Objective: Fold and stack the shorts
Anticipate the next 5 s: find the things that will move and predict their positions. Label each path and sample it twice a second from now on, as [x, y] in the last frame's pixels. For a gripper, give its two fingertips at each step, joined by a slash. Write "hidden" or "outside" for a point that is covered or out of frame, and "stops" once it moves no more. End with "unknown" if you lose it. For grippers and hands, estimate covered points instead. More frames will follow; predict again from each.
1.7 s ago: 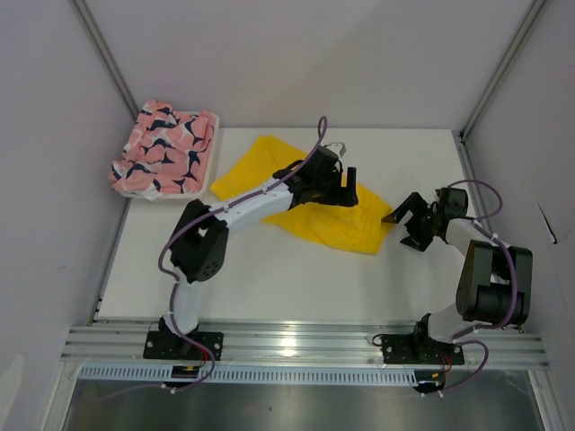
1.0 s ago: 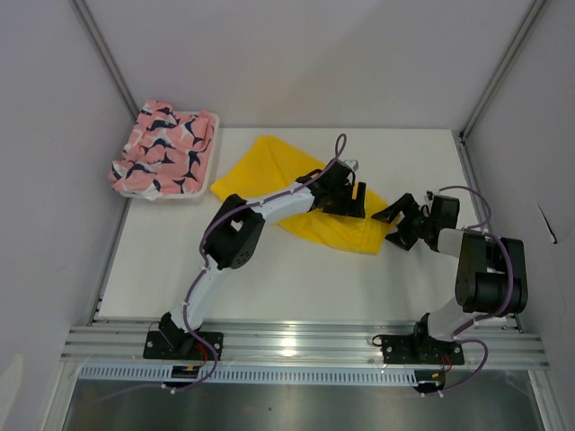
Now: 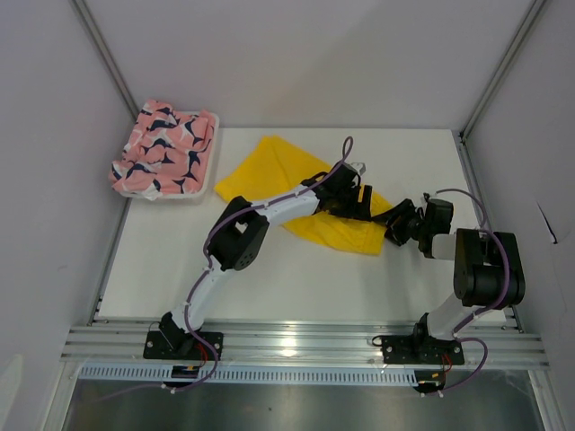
yellow shorts: [305, 195] [305, 194] [311, 197] [321, 203] [332, 203] [332, 200] [329, 199] [329, 199] [326, 202] [325, 202] [321, 201]
robot's left gripper: [350, 218]/[371, 221] [352, 217]/[371, 219] [335, 215]/[355, 216] [317, 207]/[338, 209] [274, 210]/[297, 208] [238, 195]/[262, 188] [239, 206]/[259, 201] [249, 208]/[249, 208] [240, 220]/[240, 220] [237, 220]/[238, 220] [215, 226]/[237, 219]
robot's right gripper: [371, 218]/[378, 229] [373, 217]/[375, 221] [376, 223]/[376, 223] [392, 229]/[392, 230] [409, 208]/[409, 208] [406, 209]/[406, 209] [403, 207]/[404, 208] [404, 209]/[404, 209] [407, 215]/[407, 215] [409, 215]/[409, 215] [395, 211]/[395, 211]

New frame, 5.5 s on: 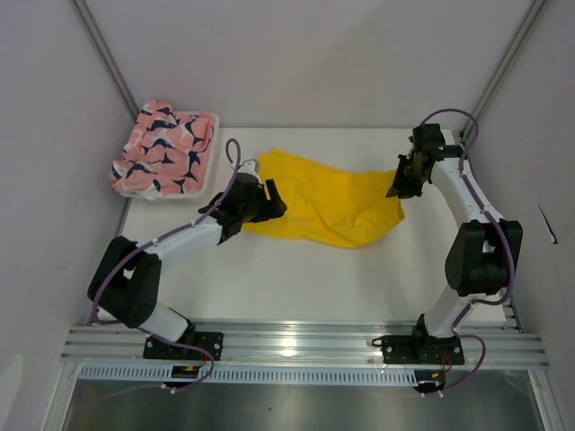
yellow shorts: [320, 199] [317, 202] [315, 203] [308, 206] [305, 207] [310, 219] [313, 227] stops
robot's left gripper: [265, 211]/[285, 207] [323, 203]/[324, 203] [323, 216]/[323, 216] [329, 224]/[329, 224] [300, 209]/[318, 203] [257, 196]/[277, 189] [256, 185]/[277, 180] [253, 169]/[273, 164] [266, 177]/[276, 174] [267, 175]/[267, 175] [256, 178]/[256, 178]
robot's right gripper: [391, 197]/[391, 197] [386, 204]/[386, 204] [383, 205]/[383, 205] [365, 197]/[365, 197] [360, 195]/[360, 195] [377, 224]/[378, 225] [395, 253]/[395, 253] [396, 249]/[396, 249] stops

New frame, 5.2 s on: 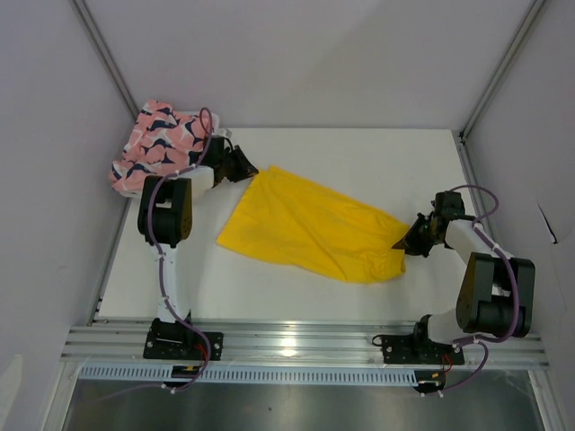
yellow shorts: [308, 227] [309, 219] [305, 205] [305, 205] [305, 207] [304, 215] [306, 220] [309, 225] [308, 224] [307, 225] [304, 226]
robot's left gripper: [253, 175]/[257, 172] [247, 173]/[262, 164] [240, 158]/[260, 149] [260, 149]/[281, 144] [270, 160]/[288, 150] [262, 172]/[282, 160] [246, 199]/[268, 187] [251, 197]/[275, 188] [292, 217]/[305, 216] [308, 222]/[317, 221] [316, 226]/[323, 225]
robot's right gripper: [396, 249]/[396, 249] [398, 233]/[399, 233] [390, 216]/[391, 216] [390, 219]/[391, 219] [388, 221]/[389, 221] [390, 223]/[390, 223] [392, 219]/[392, 219] [387, 199]/[388, 199] [380, 193]/[381, 193] [371, 193]/[371, 193] [351, 186]/[351, 186]

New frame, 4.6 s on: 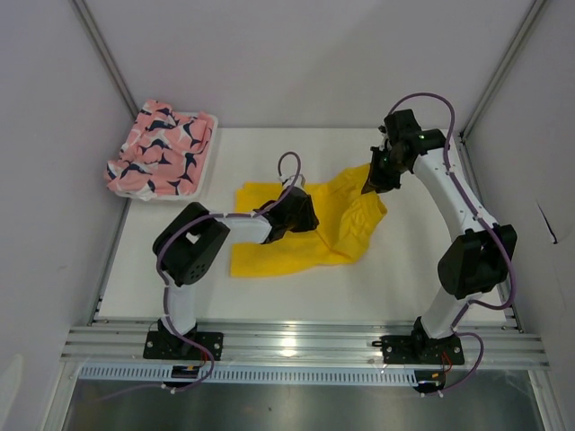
yellow shorts: [306, 225] [302, 227] [300, 227] [296, 227] [291, 229] [287, 232] [284, 235] stops
robot's left gripper: [309, 223]/[318, 222] [318, 228]/[327, 227] [288, 219]/[312, 213] [227, 222]/[249, 211] [236, 224]/[245, 220] [242, 225]/[246, 224] [241, 233]/[244, 231] [242, 234]/[244, 233] [242, 235]/[244, 234] [242, 236]/[244, 235] [245, 240]/[246, 240]
robot's right gripper: [366, 193]/[366, 193] [347, 186]/[347, 186] [347, 186]/[347, 186] [344, 186]/[344, 186] [328, 192]/[328, 192] [309, 194]/[309, 194] [286, 206]/[286, 206] [281, 213]/[281, 213] [287, 212]/[288, 212] [286, 215]/[286, 215] [267, 220]/[274, 220]

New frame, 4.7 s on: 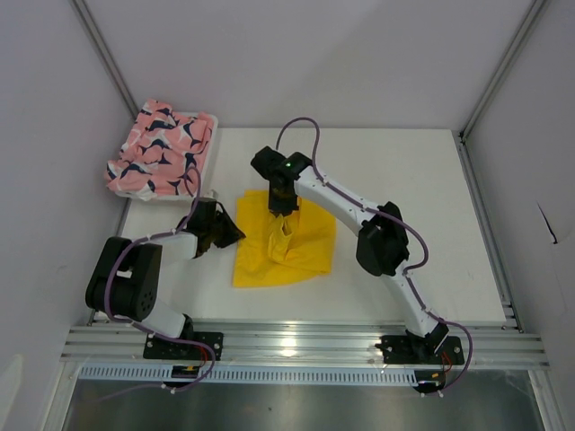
robot's left gripper: [243, 236]/[244, 236] [245, 240]/[247, 240] [231, 238]/[245, 230] [221, 229]/[235, 218] [234, 222]/[237, 219] [241, 221]/[242, 220] [243, 220]/[244, 219] [244, 221]/[244, 220] [244, 221]/[245, 221] [239, 221]/[248, 211] [242, 221]/[250, 210]
robot's right gripper: [281, 216]/[282, 216] [251, 221]/[272, 224] [263, 198]/[267, 200] [254, 201]/[273, 205] [248, 208]/[267, 210] [246, 209]/[265, 210] [249, 214]/[261, 214] [247, 221]/[256, 221] [241, 231]/[251, 230] [241, 235]/[258, 232] [239, 236]/[261, 232]

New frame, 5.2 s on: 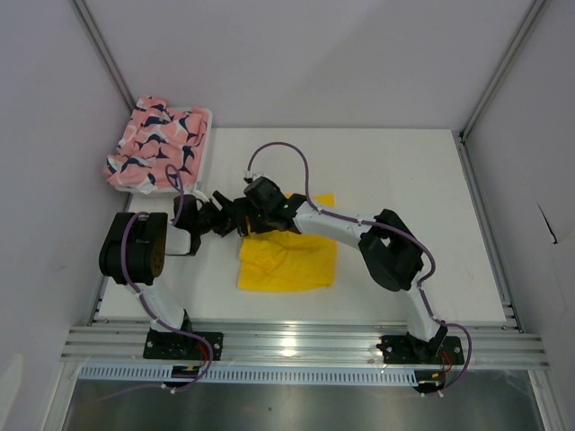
robot's left gripper: [242, 221]/[250, 210] [241, 222]/[250, 210] [241, 222]/[250, 210] [241, 222]/[251, 208] [242, 220]/[251, 208] [250, 212]/[252, 210] [252, 212]/[252, 212] [252, 212]/[252, 212] [252, 213]/[252, 213] [253, 215]/[253, 215] [248, 221]/[261, 212]
robot's right gripper: [240, 231]/[262, 226] [264, 214]/[264, 214] [262, 222]/[262, 222] [261, 222]/[261, 222] [259, 220]/[259, 220] [259, 219]/[259, 219] [252, 226]/[253, 226] [247, 239]/[248, 239] [246, 245]/[246, 245] [249, 247]/[251, 246] [269, 240]/[284, 237]

